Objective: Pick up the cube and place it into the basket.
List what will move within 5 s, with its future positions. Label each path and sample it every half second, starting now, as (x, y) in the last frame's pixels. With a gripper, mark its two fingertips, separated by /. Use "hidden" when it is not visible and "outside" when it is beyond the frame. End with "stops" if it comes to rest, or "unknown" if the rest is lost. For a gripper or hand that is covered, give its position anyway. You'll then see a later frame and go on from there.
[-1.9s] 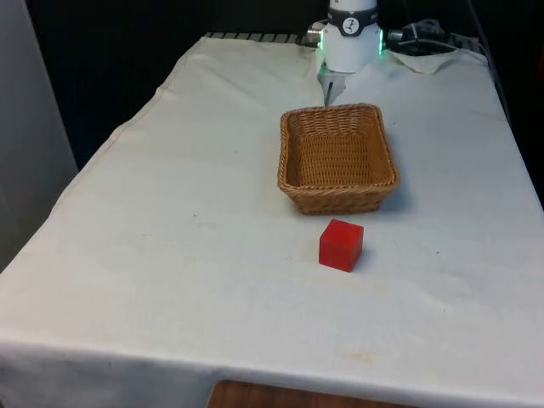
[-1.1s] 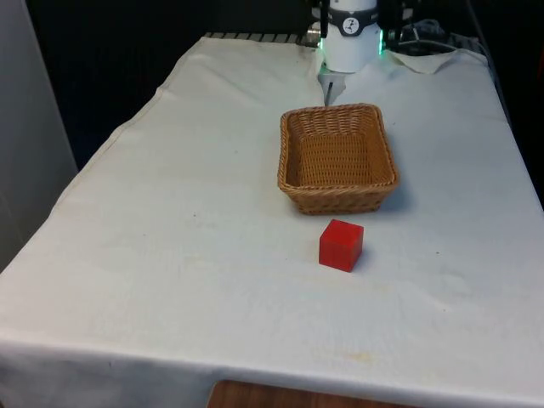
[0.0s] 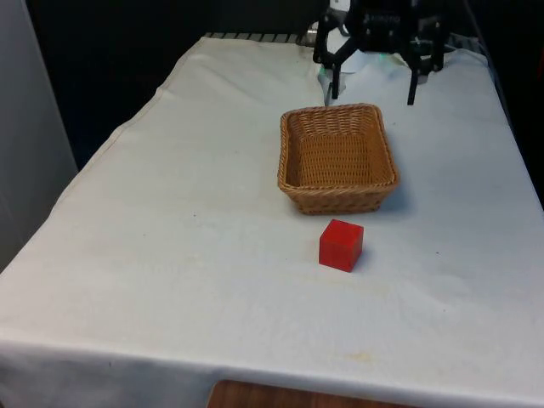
red cube: (341, 246) (341, 246) (341, 246) (341, 246) (341, 246) (341, 246) (341, 246) (341, 246) (341, 244) (339, 229) (335, 200)
black two-finger gripper: (334, 99)/(411, 105) (332, 129)/(405, 137) (328, 153)/(400, 163) (325, 178)/(395, 189) (321, 200)/(389, 213) (318, 214)/(383, 229) (314, 228)/(378, 244) (314, 241)/(372, 257) (320, 247)/(359, 257) (319, 232)/(358, 243) (315, 202)/(355, 212)

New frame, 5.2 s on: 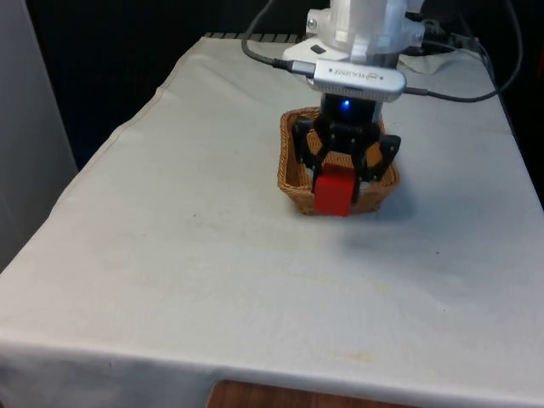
red cube: (334, 190) (328, 162) (323, 142) (318, 128) (317, 119) (319, 117) (319, 122) (327, 130) (329, 143) (326, 155) (325, 158)
black two-finger gripper: (314, 192)/(354, 202) (308, 165)/(348, 174) (303, 145)/(342, 154) (299, 132)/(336, 140) (300, 123)/(335, 131) (302, 121)/(337, 129) (302, 125)/(336, 132) (310, 133)/(343, 139) (312, 146)/(345, 153) (307, 151)/(349, 158) (301, 141)/(354, 150)

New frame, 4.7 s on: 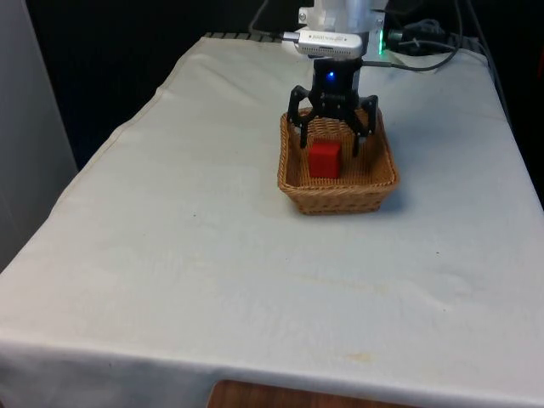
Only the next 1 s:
black two-finger gripper: (303, 148)/(354, 156) (300, 136)/(354, 144) (297, 123)/(354, 132)

